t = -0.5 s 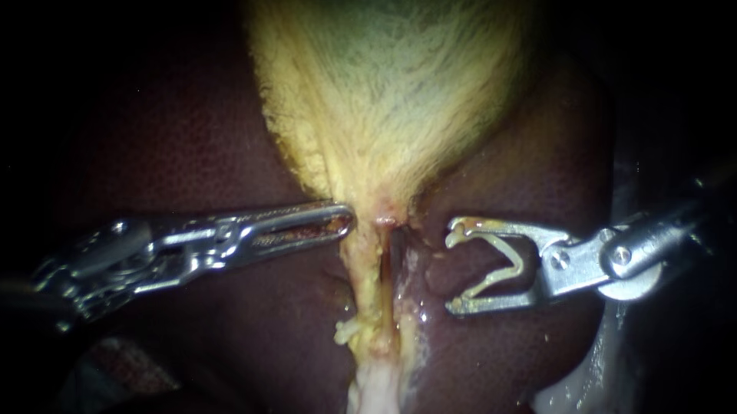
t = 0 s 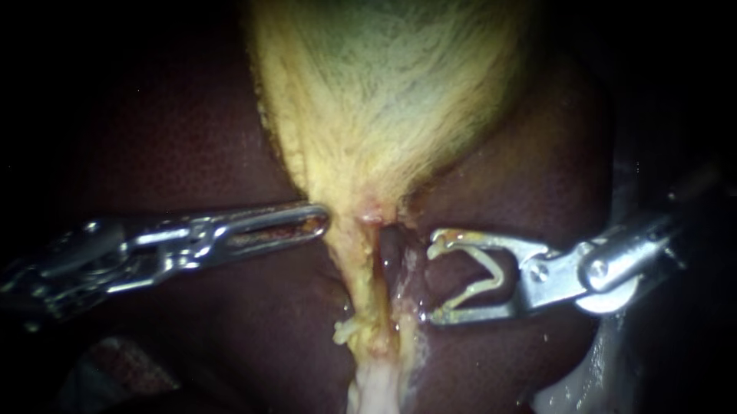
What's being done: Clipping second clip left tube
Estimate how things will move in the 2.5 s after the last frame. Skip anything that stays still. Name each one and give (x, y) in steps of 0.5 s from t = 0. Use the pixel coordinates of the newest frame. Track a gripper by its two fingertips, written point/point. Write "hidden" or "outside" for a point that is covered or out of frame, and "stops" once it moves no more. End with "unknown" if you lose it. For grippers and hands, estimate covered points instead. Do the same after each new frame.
white surgical clip: (470, 277) (379, 327) (378, 304) (363, 305) (346, 323) (344, 334)
yellowish duct tube: (359, 284) (339, 284) stops
left gripper: (330, 214)/(329, 222) (289, 220)/(288, 228) (291, 227)/(290, 235) (297, 228)/(296, 236) (312, 223)/(311, 231) (316, 223)/(314, 231)
right gripper: (432, 236)/(425, 319) (346, 292)/(344, 365) (349, 270)/(344, 337) (351, 271)/(329, 336) (318, 296)/(312, 359) (317, 322)/(313, 345)

